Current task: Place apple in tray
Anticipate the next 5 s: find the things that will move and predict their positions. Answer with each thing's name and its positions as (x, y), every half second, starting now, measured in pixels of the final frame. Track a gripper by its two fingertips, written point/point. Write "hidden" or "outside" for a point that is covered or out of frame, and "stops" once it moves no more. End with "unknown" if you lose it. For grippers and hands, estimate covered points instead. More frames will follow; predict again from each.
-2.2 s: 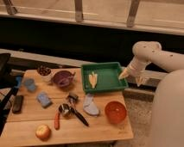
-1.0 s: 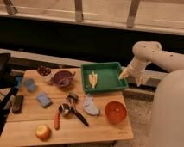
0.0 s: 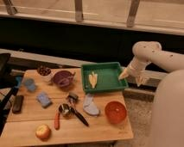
robot's right gripper: (121, 79)/(139, 85) (112, 82)/(130, 85) (92, 95)/(111, 93) (76, 109)/(96, 102) (76, 108)/(96, 101) (60, 108)/(78, 98) (39, 115)/(58, 101) (38, 116)/(56, 102) (30, 125)/(49, 110) (27, 134)/(44, 117) (30, 139)/(47, 122)

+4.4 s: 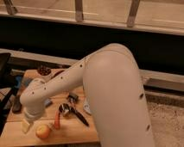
red-yellow apple: (43, 132) (43, 132) (43, 131) (43, 126) (44, 120) (54, 103) (65, 94) (71, 92) (83, 89) (97, 86) (108, 82)
robot's right gripper: (27, 132)/(45, 116) (29, 139)/(46, 122) (37, 138)/(51, 125) (43, 132)/(46, 128) (44, 122)/(45, 121) (54, 104)/(55, 103) (69, 92)/(70, 91) (70, 93)/(71, 92) (86, 85)/(87, 84) (103, 82)/(104, 82) (105, 82)/(114, 83)

